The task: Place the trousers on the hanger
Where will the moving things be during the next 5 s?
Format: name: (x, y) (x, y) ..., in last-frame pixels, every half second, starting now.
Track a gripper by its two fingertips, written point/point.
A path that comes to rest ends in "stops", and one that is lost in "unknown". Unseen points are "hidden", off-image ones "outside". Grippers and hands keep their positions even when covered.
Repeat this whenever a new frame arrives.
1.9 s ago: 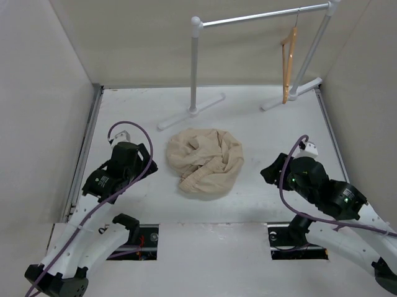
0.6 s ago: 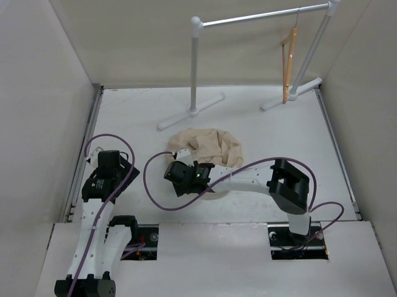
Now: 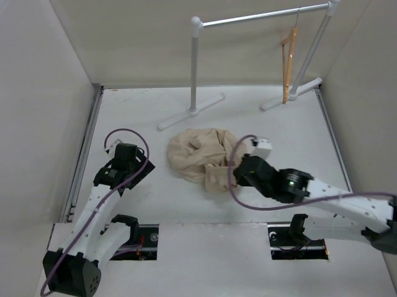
beige trousers: (207, 158) (225, 160) (227, 160) (193, 136) (187, 154) (191, 172) (192, 172) (192, 172) (193, 171) (195, 171) (197, 164)
robot's left gripper: (139, 178)/(152, 167) (172, 161)/(179, 157) (179, 154)/(188, 149) (146, 112)/(147, 110) (122, 143)/(133, 135) (120, 158)/(131, 149) (122, 133)/(131, 125) (121, 129)/(122, 128) (110, 125)/(111, 124) (112, 125)/(113, 124) (108, 114)/(108, 113)
robot's right gripper: (235, 172)/(235, 172) (289, 177)/(289, 177) (282, 169)/(282, 169) (281, 152)/(281, 152) (289, 144)/(289, 144) (292, 155)/(301, 164) (289, 156)/(290, 156) (283, 147)/(293, 155) (297, 152)/(306, 161) (305, 155)/(305, 155) (314, 131)/(314, 131)

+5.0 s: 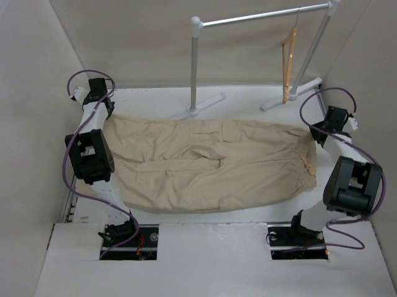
beige trousers: (197, 164) (201, 161) (202, 160) (202, 160) (202, 160) (202, 159) (202, 159) (202, 159) (202, 159) (202, 153) (204, 145)
robot's left gripper: (108, 114)/(108, 113) (109, 122)/(114, 112) (94, 177)/(96, 165) (95, 195)/(95, 188) (106, 203)/(104, 194) (97, 194)/(95, 186) (92, 181)/(92, 179) (100, 177)/(100, 175) (104, 177)/(104, 175) (81, 167)/(81, 166) (87, 141)/(88, 140)
robot's right gripper: (314, 131)/(314, 131) (310, 107)/(316, 121) (263, 147)/(264, 148) (253, 174)/(256, 175) (258, 174)/(261, 175) (256, 175)/(262, 177) (274, 166)/(284, 173) (304, 176)/(310, 187) (303, 183)/(304, 183) (316, 177)/(316, 177) (316, 147)/(316, 147)

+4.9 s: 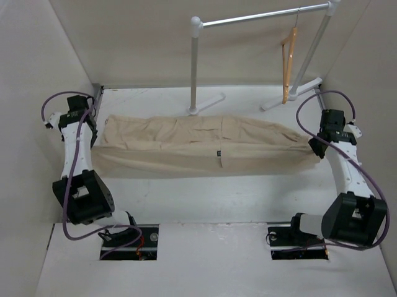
beige trousers: (203, 146) (207, 140) (208, 138) (208, 138) (208, 138) (208, 138) (208, 142) (207, 153) (206, 163) (206, 166) (211, 167)
robot's left gripper: (87, 148)/(87, 147) (102, 124)/(103, 123) (102, 124)/(111, 116) (116, 173)/(117, 160) (114, 154)/(113, 143) (111, 147)/(111, 144) (104, 154)/(104, 153) (95, 176)/(96, 172) (98, 167)/(103, 153) (127, 164)/(134, 153) (119, 169)/(124, 158)
robot's right gripper: (317, 150)/(317, 150) (312, 130)/(312, 130) (306, 117)/(315, 129) (288, 134)/(289, 135) (285, 137)/(294, 148) (300, 148)/(307, 161) (308, 150)/(308, 150) (317, 167)/(317, 168) (314, 162)/(320, 179) (312, 167)/(318, 183) (316, 169)/(316, 169)

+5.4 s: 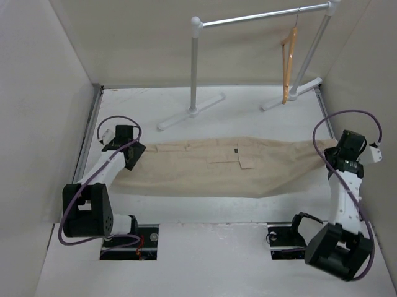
beige trousers: (216, 168) (196, 168) (165, 168) (158, 169) stops
robot's left gripper: (134, 163)/(141, 152) (124, 141)/(130, 128) (78, 131)/(82, 115) (82, 151)/(87, 135) (117, 159)/(126, 148) (109, 158)/(117, 148) (116, 155)/(121, 149) (181, 130)/(192, 125) (205, 143)/(217, 143) (211, 140)/(222, 140) (210, 143)/(220, 144)
robot's right gripper: (331, 154)/(331, 154) (264, 140)/(265, 140) (129, 131)/(136, 133) (142, 139)/(156, 140) (193, 111)/(200, 110) (230, 173)/(236, 171) (220, 175)/(226, 175) (208, 175)/(213, 176) (212, 180)/(213, 180) (222, 178)/(225, 178) (212, 180)/(219, 181)

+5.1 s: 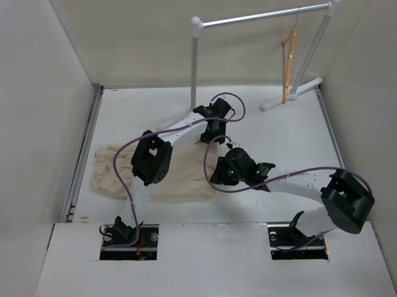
beige trousers: (159, 170) (162, 174) (166, 178) (172, 178) (174, 177) (174, 169) (174, 164) stops
robot's left gripper: (210, 143)/(220, 144) (213, 144)/(214, 144) (214, 140)/(216, 140) (189, 129)/(201, 128) (144, 171)/(154, 165) (136, 176)/(142, 167) (139, 156)/(146, 148) (142, 176)/(147, 169) (140, 157)/(146, 149) (138, 163)/(143, 155) (136, 152)/(142, 144)
robot's right gripper: (211, 180)/(218, 181) (213, 181)/(213, 181) (219, 196)/(219, 196) (229, 187)/(236, 189) (228, 176)/(235, 179) (235, 164)/(235, 164) (230, 155)/(231, 155) (220, 186)/(220, 186) (219, 157)/(221, 158) (227, 162)/(228, 162) (227, 155)/(234, 158)

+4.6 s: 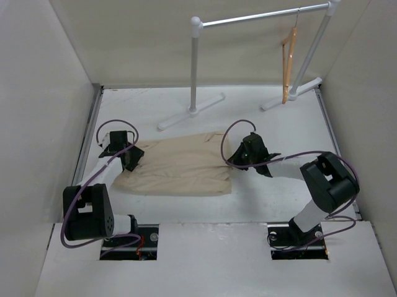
wooden hanger: (288, 61) (288, 61) (288, 61) (288, 61) (286, 59) (284, 57) (281, 67) (272, 96) (258, 140) (261, 149) (255, 162)
robot's left gripper: (136, 163)/(141, 155) (139, 149)/(145, 140) (185, 161)/(192, 158) (193, 165)/(202, 163) (191, 164)/(199, 161) (189, 163)/(197, 160) (190, 150)/(200, 145) (212, 115)/(227, 109) (236, 125)/(253, 121) (241, 131)/(255, 129) (249, 132)/(253, 132)
robot's right gripper: (227, 162)/(228, 162) (228, 154)/(232, 156) (294, 66)/(298, 68) (285, 64)/(297, 73) (279, 64)/(283, 69) (277, 60)/(279, 63) (277, 66)/(280, 68) (261, 100)/(264, 101) (248, 144)/(252, 144) (248, 151)/(251, 151) (249, 159)/(253, 159)

